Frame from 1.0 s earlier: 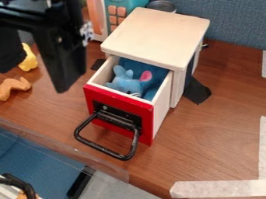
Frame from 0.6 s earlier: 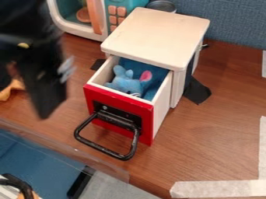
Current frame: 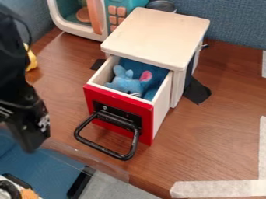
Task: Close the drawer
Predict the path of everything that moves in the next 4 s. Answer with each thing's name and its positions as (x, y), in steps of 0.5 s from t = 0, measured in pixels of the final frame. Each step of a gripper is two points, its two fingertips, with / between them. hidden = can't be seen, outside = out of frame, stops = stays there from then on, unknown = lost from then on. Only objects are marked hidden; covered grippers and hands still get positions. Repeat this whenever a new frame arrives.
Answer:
red-fronted wooden drawer: (132, 94) (132, 94) (132, 94) (132, 94) (132, 94) (135, 90) (139, 84) (145, 76) (150, 66)
black robot gripper: (0, 130)/(29, 152) (20, 147)/(58, 168) (36, 164)/(73, 186) (47, 164)/(83, 184) (58, 165)/(93, 183) (70, 161)/(103, 177) (82, 153)/(114, 169) (92, 143)/(123, 157) (104, 125)/(135, 137)

